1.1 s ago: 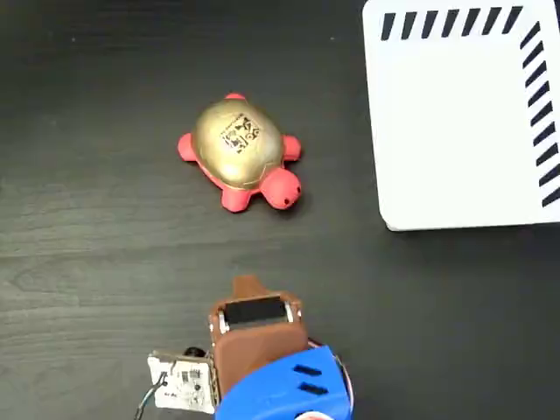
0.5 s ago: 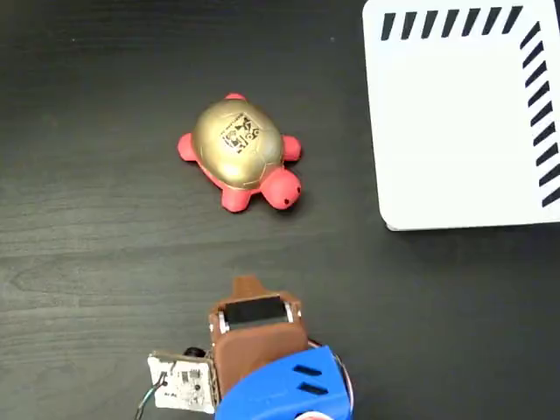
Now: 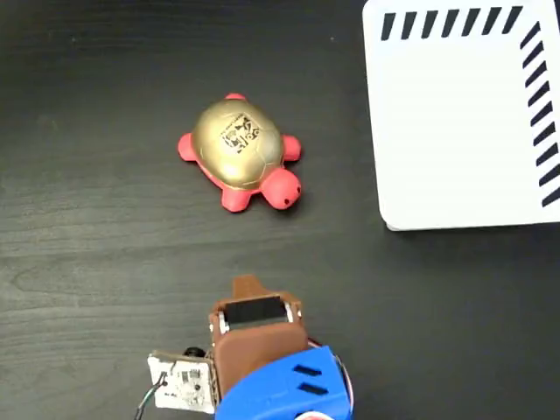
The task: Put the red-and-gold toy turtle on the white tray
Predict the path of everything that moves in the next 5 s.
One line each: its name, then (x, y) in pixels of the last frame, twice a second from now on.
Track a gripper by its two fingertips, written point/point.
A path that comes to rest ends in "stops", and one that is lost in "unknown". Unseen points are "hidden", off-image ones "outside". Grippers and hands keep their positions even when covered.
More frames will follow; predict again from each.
red-and-gold toy turtle: (241, 150) (241, 150) (241, 150) (241, 150) (241, 150) (241, 150) (241, 150) (242, 149) (242, 146) (241, 145) (240, 123)
robot gripper: (243, 280)/(248, 276) (250, 262)/(255, 253) (238, 230)/(259, 207) (218, 191)/(263, 151) (206, 170)/(270, 115) (200, 166)/(270, 107) (198, 165)/(269, 107) (202, 167)/(274, 113) (206, 165)/(273, 117) (207, 164)/(270, 120) (204, 143)/(270, 96)

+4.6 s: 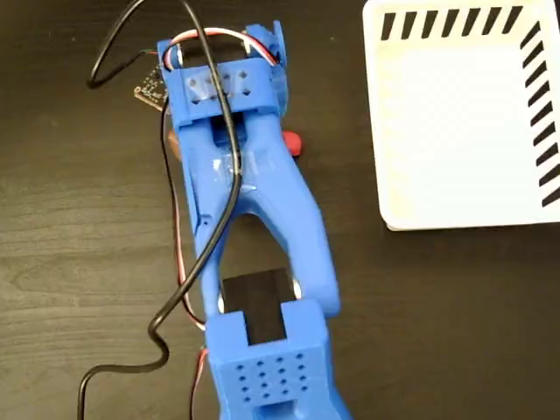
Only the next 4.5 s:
red-and-gold toy turtle: (241, 145) (239, 118) (319, 82) (436, 60) (457, 74) (462, 82) (465, 89) (461, 94) stops
robot gripper: (207, 164)/(270, 120) (204, 138)/(270, 91) (292, 110)/(345, 52) (423, 97)/(451, 25) (450, 111)/(468, 36) (455, 119)/(470, 44) (461, 123)/(480, 40) (461, 115)/(486, 24) (405, 114)/(430, 40) (313, 142)/(331, 86)

